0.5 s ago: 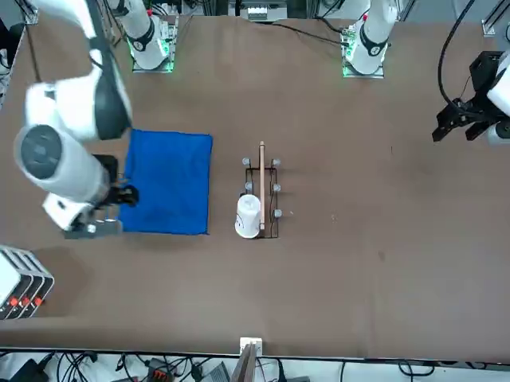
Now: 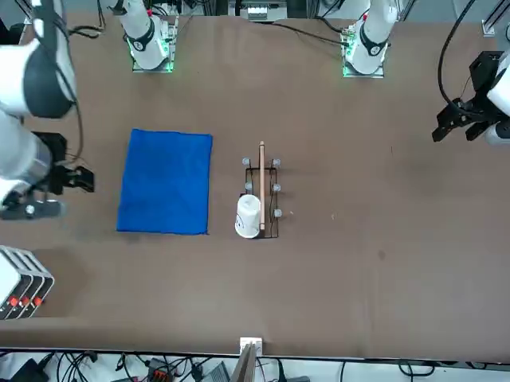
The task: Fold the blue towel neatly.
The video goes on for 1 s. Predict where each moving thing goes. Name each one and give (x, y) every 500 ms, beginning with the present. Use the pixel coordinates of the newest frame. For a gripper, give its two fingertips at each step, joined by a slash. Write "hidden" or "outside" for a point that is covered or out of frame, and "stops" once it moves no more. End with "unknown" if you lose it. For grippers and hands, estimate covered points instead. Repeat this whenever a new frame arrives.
left gripper: (93, 189)/(69, 185) (65, 164)/(33, 167) (65, 142)/(32, 144)

